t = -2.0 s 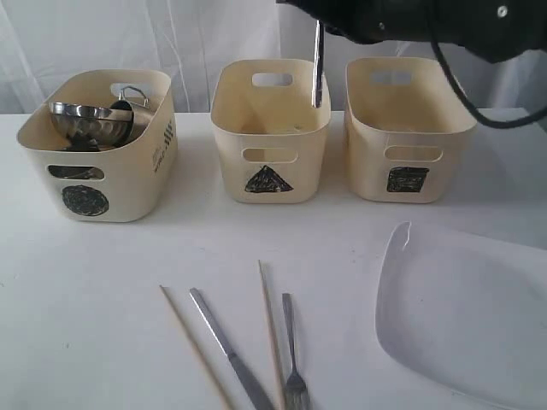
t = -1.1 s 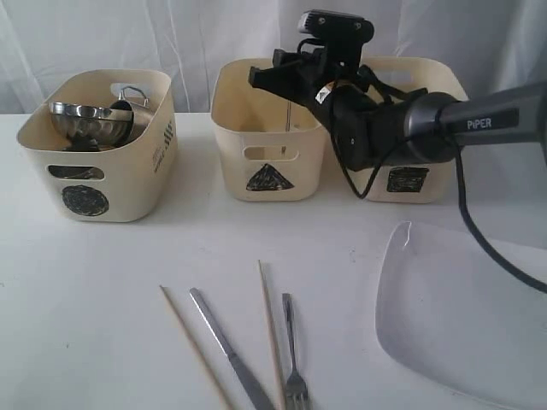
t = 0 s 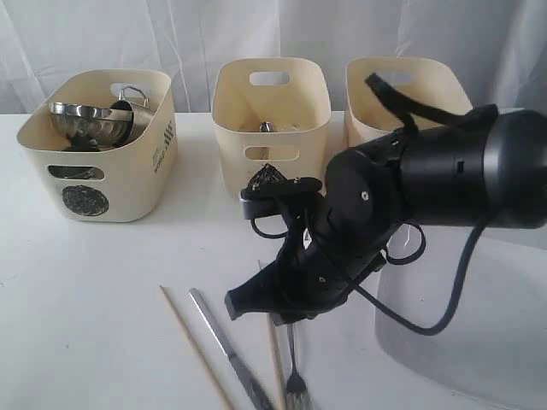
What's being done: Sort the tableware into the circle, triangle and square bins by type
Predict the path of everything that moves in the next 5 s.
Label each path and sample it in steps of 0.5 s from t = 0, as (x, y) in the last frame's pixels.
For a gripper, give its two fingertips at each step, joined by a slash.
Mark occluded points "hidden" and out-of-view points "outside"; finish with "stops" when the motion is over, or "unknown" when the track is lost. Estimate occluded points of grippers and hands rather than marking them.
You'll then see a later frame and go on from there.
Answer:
metal fork: (293, 360) (293, 360) (300, 352) (294, 260) (284, 148) (278, 65) (289, 100) (296, 123) hidden hidden (255, 138)
robot's right gripper: (272, 318)/(295, 310) (282, 343)/(304, 335) (283, 329)/(288, 327) (248, 212)/(254, 210) (244, 62)/(250, 62) (282, 27)/(287, 28) (278, 44)/(288, 46) (264, 61)/(289, 65) (289, 115)/(289, 115) (338, 228)/(338, 228) (268, 302)/(268, 302)

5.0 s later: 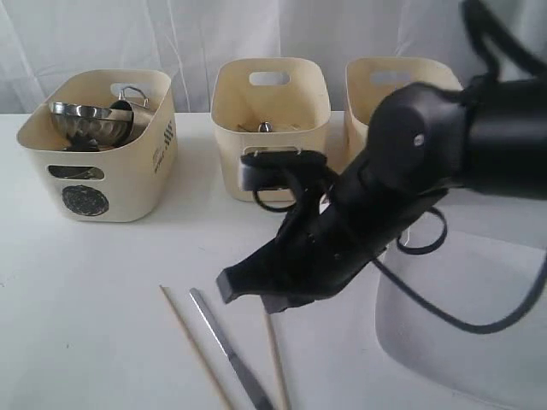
wooden chopstick: (271, 337) (271, 337) (271, 337) (271, 337) (285, 334) (309, 334) (265, 272) (265, 79) (291, 34) (283, 111) hidden
robot's right gripper: (268, 302)/(268, 302) (267, 336)/(275, 332) (263, 352)/(288, 338) (253, 347)/(296, 321) (278, 340)/(318, 312) (291, 324)/(296, 321) (251, 266)/(256, 264) (253, 45)/(259, 44) outside (264, 29)/(290, 31) (254, 200)/(264, 198)

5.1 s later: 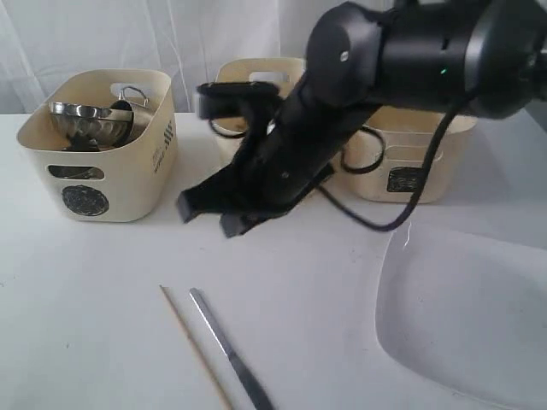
wooden chopstick: hidden (283, 130) (283, 130) (283, 130) (283, 130) (283, 130) (283, 130) (283, 130) (282, 132) (278, 140) hidden
wooden chopstick: (197, 349) (197, 349) (197, 350) (197, 352) (197, 358) (215, 259) (246, 86) (274, 34) (279, 101) (275, 137) hidden
metal table knife: (232, 355) (232, 355) (232, 355) (232, 355) (244, 328) (251, 309) stops
robot's right gripper: (220, 233)/(227, 230) (152, 372)/(171, 355) (174, 369)/(198, 341) (178, 377)/(201, 350) (187, 364)/(191, 359) (151, 281)/(156, 277) (236, 67)/(241, 66) outside (275, 46)/(296, 45) (272, 87)/(290, 85) (177, 301)/(179, 286)

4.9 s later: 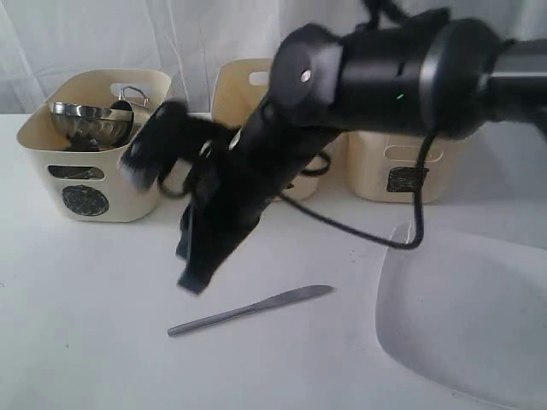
metal table knife: (251, 309) (251, 309) (251, 309) (252, 311) (249, 314) (238, 279) (288, 172) (338, 64) (315, 44) (284, 96) (272, 152)
robot's right gripper: (185, 256)/(190, 244) (189, 360)/(185, 318) (210, 335)/(219, 295) (216, 335)/(223, 298) (222, 337)/(222, 328) (182, 283)/(184, 273) (212, 177)/(218, 171) (329, 0)/outside outside (270, 34)/(294, 30) (282, 16)/(301, 16)

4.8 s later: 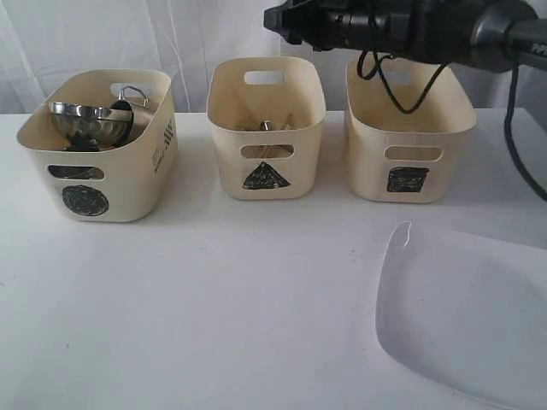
white square plate: (472, 314) (472, 314) (472, 314) (471, 315) (469, 315) (467, 316) (422, 313) (390, 326) (353, 343) (345, 347) (342, 333)
robot's right gripper: (262, 18)/(286, 21) (372, 55)/(372, 55) outside (526, 230)/outside (545, 269)/outside (521, 272)/outside (485, 279)/(493, 283) (462, 286)/(466, 288) (420, 304)/(424, 305) (415, 305)/(423, 307) (411, 311)/(415, 313)

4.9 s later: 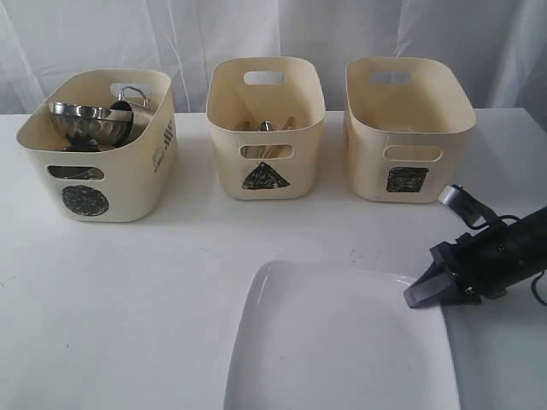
white square plate: (343, 348) (341, 293) (339, 239) (386, 160) (436, 78) (447, 70) (444, 88) stops
robot's right gripper: (410, 310)/(416, 312) (409, 290)/(410, 290) (423, 167)/(425, 167) (501, 0)/(504, 1) outside (506, 33)/(509, 33) (483, 24)/(511, 25) outside outside outside outside

